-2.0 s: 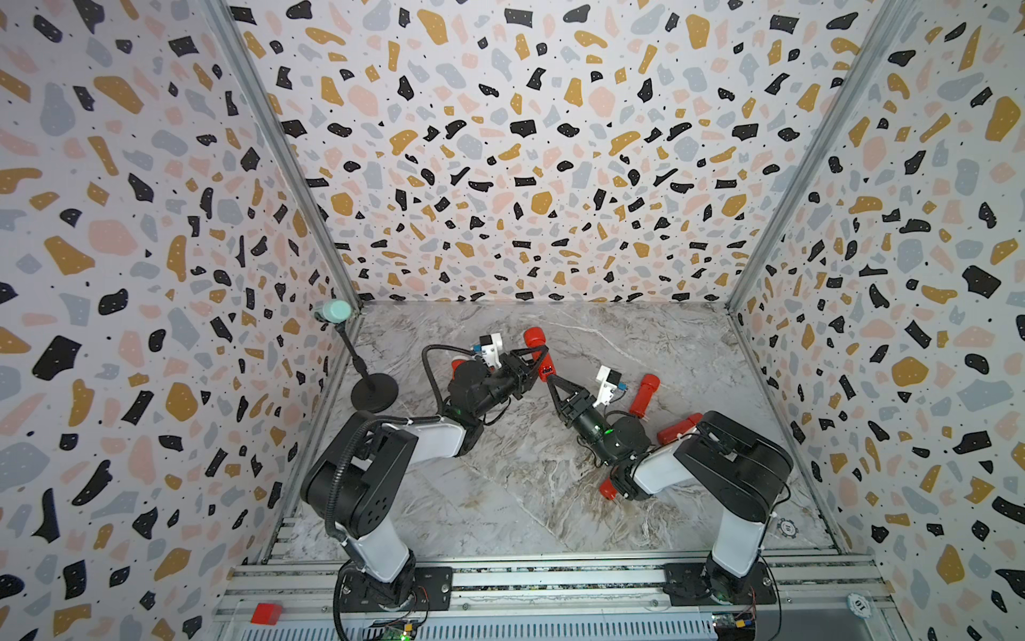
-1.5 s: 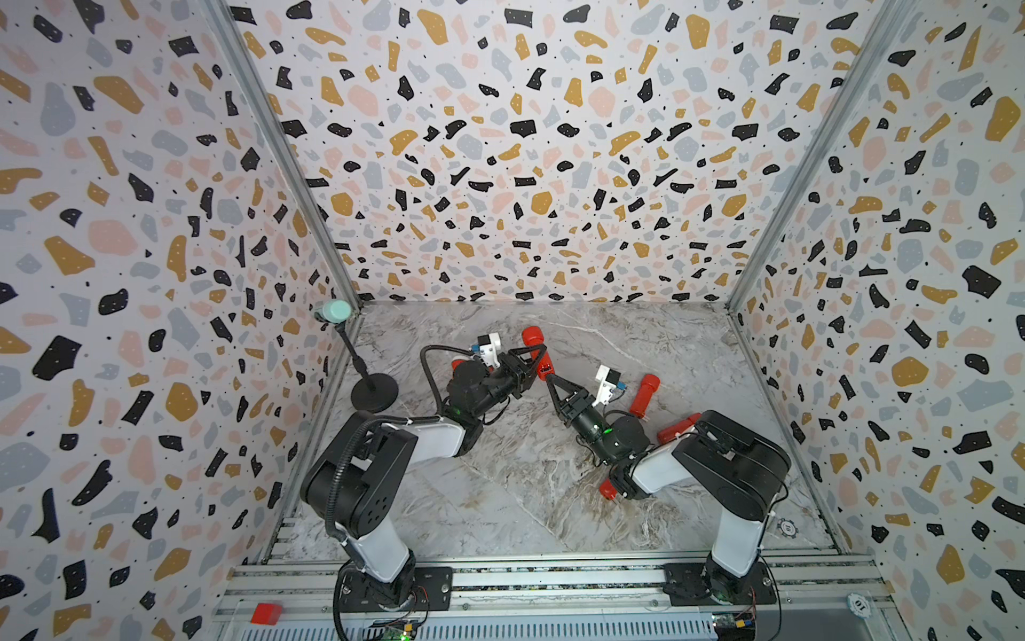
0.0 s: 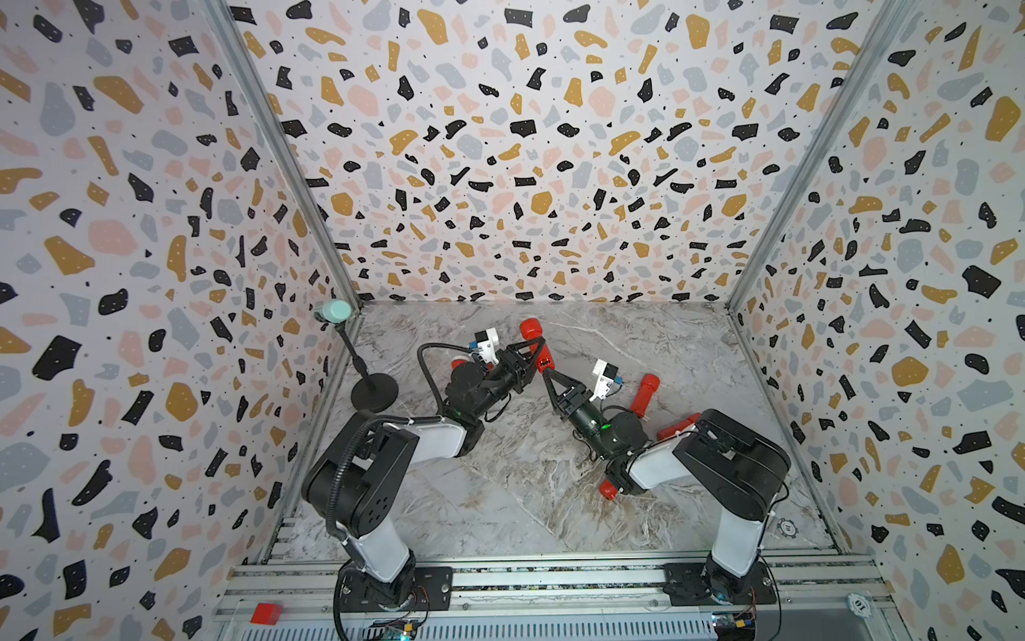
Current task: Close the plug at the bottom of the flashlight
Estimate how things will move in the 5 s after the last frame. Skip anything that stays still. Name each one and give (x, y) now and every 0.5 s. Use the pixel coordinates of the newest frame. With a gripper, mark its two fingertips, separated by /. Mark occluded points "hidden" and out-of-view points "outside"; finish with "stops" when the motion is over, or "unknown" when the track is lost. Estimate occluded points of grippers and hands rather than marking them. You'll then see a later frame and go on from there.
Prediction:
right gripper: (543, 373)/(549, 370) (543, 373)/(549, 370) (543, 372)/(549, 370) (545, 372)/(549, 369) (547, 374)/(551, 371) (548, 378)/(553, 374) (549, 381)/(554, 378) (550, 381)/(554, 378) (551, 381)/(556, 378) (561, 383)/(572, 381) (577, 381)/(605, 383)

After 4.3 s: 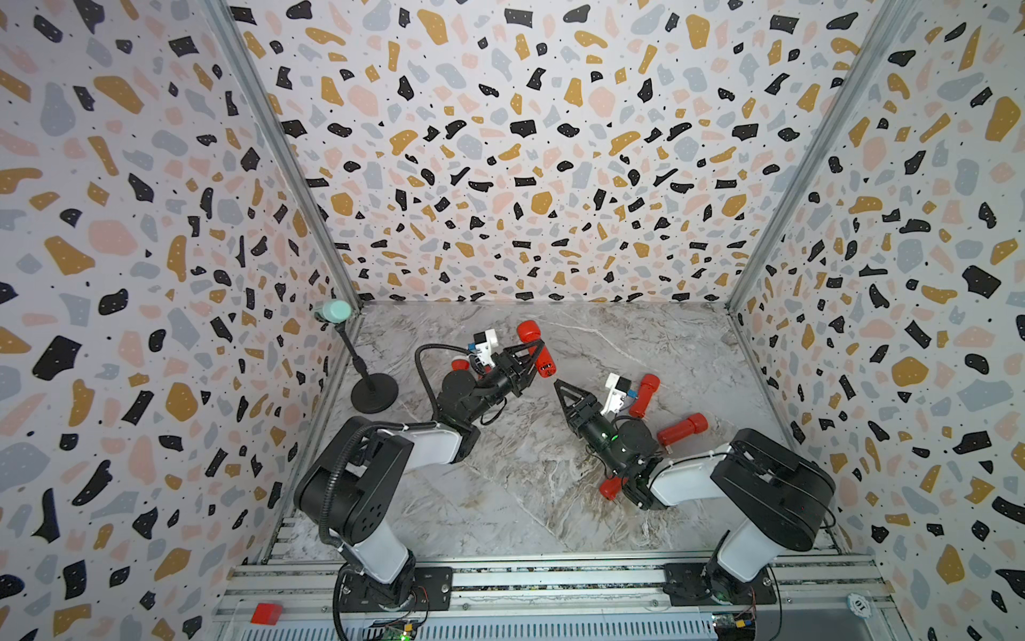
red flashlight: (536, 348) (533, 348) (524, 355) (516, 367) (514, 373) stops
left gripper: (543, 343)/(533, 356) (543, 344)/(530, 356) (535, 354)/(519, 362) (526, 369)/(509, 371) (523, 376)/(506, 376) stops
right gripper: (554, 383)/(559, 380) (570, 382)/(592, 382) (575, 390)/(608, 386) (570, 410)/(606, 400) (563, 424)/(600, 413) (558, 430)/(593, 419) stops

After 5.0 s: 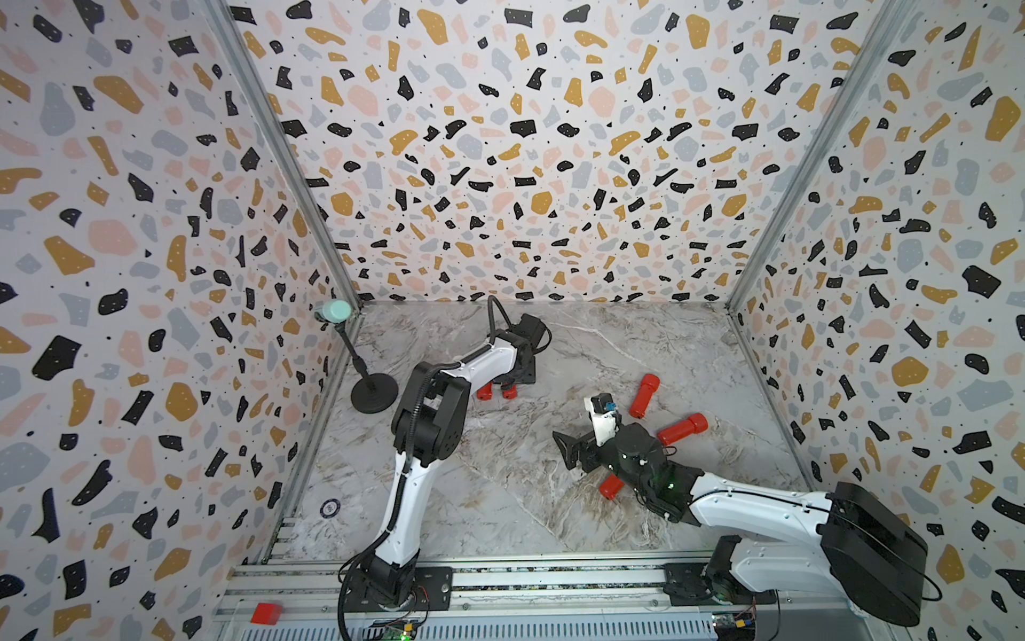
left gripper: (528, 378)/(498, 378) (538, 370)/(504, 370) (545, 372)/(509, 372) (562, 402)/(528, 398) (586, 436)/(554, 425) (610, 471)/(580, 454) (624, 488)/(596, 470) (632, 493)/(605, 476) stops
right gripper: (553, 433)/(588, 421) (557, 429)/(592, 418) (575, 416)/(611, 409) (608, 404)/(643, 402) (634, 414)/(666, 412) (642, 441)/(671, 433) (643, 458)/(670, 445) (647, 464)/(671, 450) (650, 465)/(673, 450) stops

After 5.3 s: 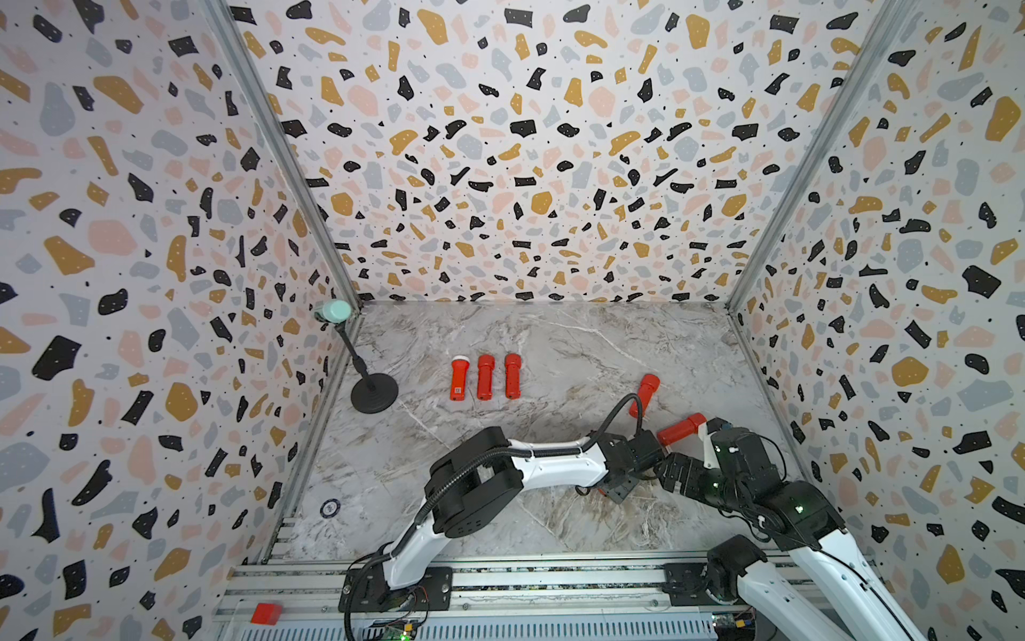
red flashlight: hidden hidden (621, 474) (621, 474) (621, 474) (621, 474) (621, 474) hidden hidden (569, 375) (557, 371)
left gripper: (629, 487)/(609, 473) (629, 485)/(611, 473) (628, 484)/(613, 473) (628, 482)/(613, 473) (628, 482)/(613, 473) (628, 482)/(613, 473) (628, 482)/(613, 473) (627, 467)/(613, 458) (627, 443)/(612, 434) (591, 398)/(575, 398) (571, 377)/(556, 384)
right gripper: (655, 468)/(676, 454) (658, 468)/(678, 453) (662, 466)/(681, 452) (663, 466)/(683, 452) (665, 466)/(684, 452) (666, 466)/(685, 452) (666, 466)/(685, 452) (660, 461)/(682, 448) (650, 451)/(676, 442) (638, 429)/(671, 423) (616, 403)/(648, 400)

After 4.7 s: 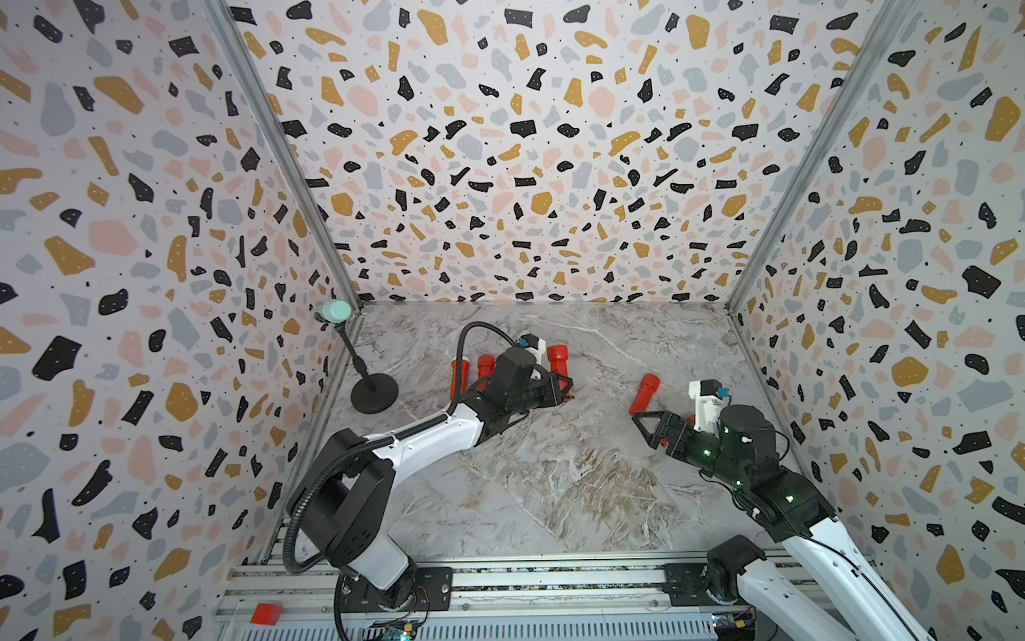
right gripper: (631, 415)/(665, 412) (605, 394)/(637, 393) (577, 393)/(593, 393) (573, 391)/(578, 386) stops

